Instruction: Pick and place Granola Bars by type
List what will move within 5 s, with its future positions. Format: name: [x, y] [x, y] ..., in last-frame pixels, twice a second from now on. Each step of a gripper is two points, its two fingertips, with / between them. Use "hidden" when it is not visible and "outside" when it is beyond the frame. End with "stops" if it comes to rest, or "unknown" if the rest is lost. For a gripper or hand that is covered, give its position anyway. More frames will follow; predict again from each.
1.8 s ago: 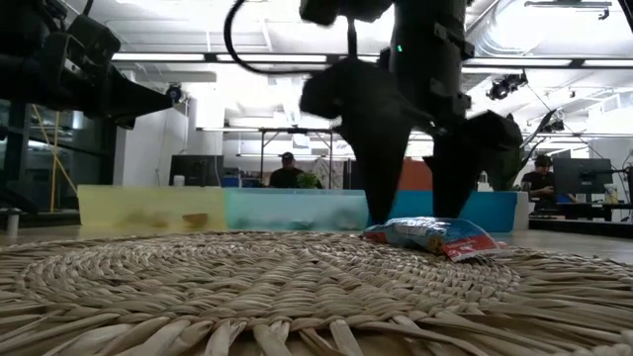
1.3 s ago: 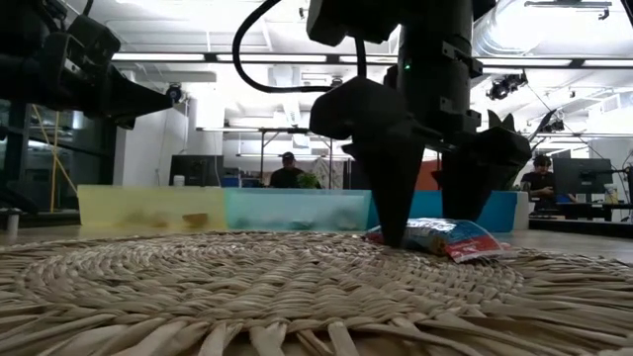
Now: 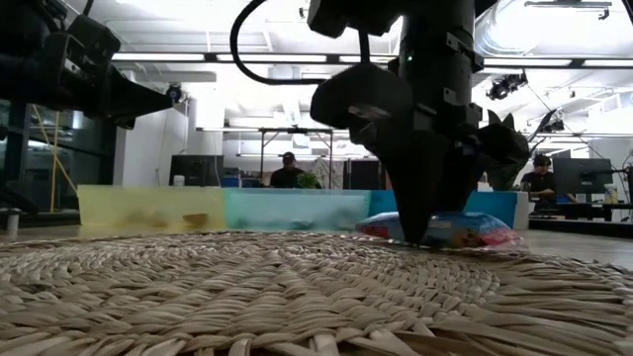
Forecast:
blue and red granola bar packet: [438, 230] [421, 180] [408, 140] hidden hidden [247, 8] [214, 60] [214, 117] [213, 146] [206, 166] [210, 169]
robot's right gripper: [416, 241]/[433, 244] [430, 236]/[436, 238] [372, 121]/[377, 124] outside outside outside [188, 19]/[189, 24] [211, 123]/[213, 127] [208, 145]/[211, 148] [199, 160]/[202, 164] [205, 160]/[212, 168]

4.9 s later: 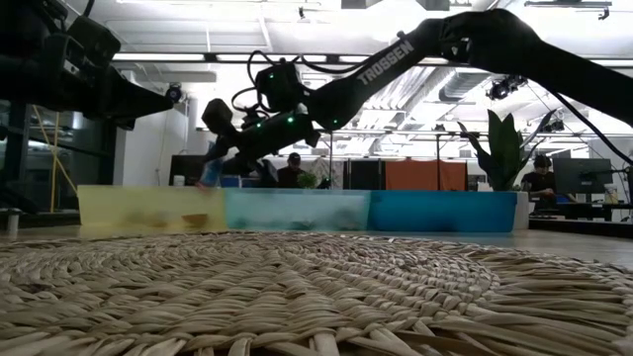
blue and red granola bar packet: [210, 168] [213, 170] [215, 173] [216, 176] [212, 184] [207, 192] [207, 208] [208, 217] stops
robot's right gripper: [203, 160]/[209, 167] [207, 161]/[213, 169] [205, 162]/[212, 170] [202, 160]/[213, 173] [197, 156]/[213, 174] [186, 160]/[205, 172] [192, 181]/[210, 180] [194, 137]/[213, 146] [243, 74]/[252, 84] [290, 41]/[290, 41] [314, 23]/[314, 23]

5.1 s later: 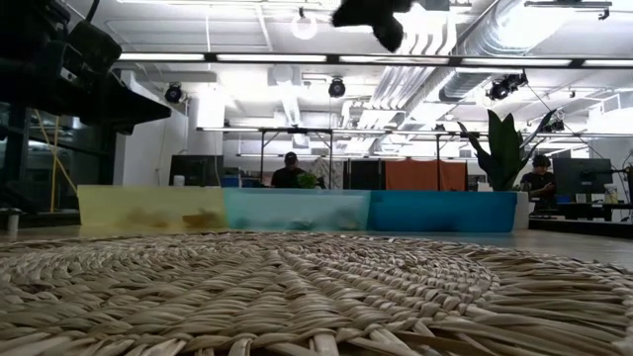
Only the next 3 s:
robot's right gripper: [329, 22]/[329, 22] [425, 28]/[425, 28] [476, 40]/[476, 40] [498, 50]/[498, 50] [492, 101]/[492, 101] [500, 131]/[500, 131] [483, 119]/[483, 119]

